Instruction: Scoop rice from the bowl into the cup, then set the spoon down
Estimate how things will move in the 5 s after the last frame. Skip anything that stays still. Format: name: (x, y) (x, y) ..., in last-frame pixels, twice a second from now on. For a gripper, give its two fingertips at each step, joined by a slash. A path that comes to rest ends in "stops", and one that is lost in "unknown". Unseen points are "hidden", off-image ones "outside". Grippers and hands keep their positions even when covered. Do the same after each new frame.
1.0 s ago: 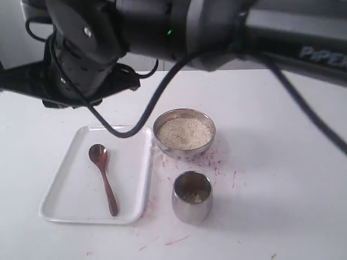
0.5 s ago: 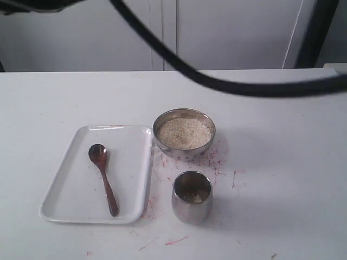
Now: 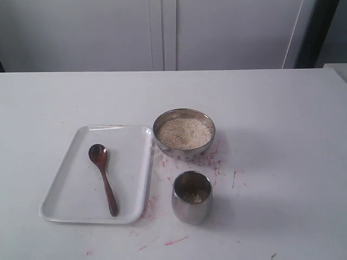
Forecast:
robot's right gripper: outside outside outside (53, 90)/(53, 90) (152, 219)/(152, 219) outside outside outside outside outside outside

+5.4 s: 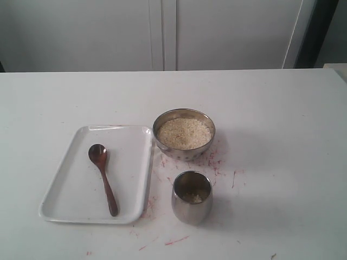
robot's right gripper: outside outside outside (304, 239)/(304, 238) (346, 206)/(346, 206) outside stops

